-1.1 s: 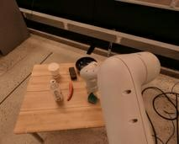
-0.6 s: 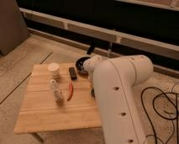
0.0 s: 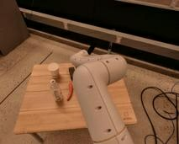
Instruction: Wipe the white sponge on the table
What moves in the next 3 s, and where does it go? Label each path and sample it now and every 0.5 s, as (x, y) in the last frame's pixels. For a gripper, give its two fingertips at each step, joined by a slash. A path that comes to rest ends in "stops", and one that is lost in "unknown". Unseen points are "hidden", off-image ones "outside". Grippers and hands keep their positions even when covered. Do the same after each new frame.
robot's right gripper: (85, 85)/(88, 85) (79, 86)/(82, 87) (78, 89)/(81, 89) (80, 90)/(85, 91) (76, 88)/(89, 91) stops

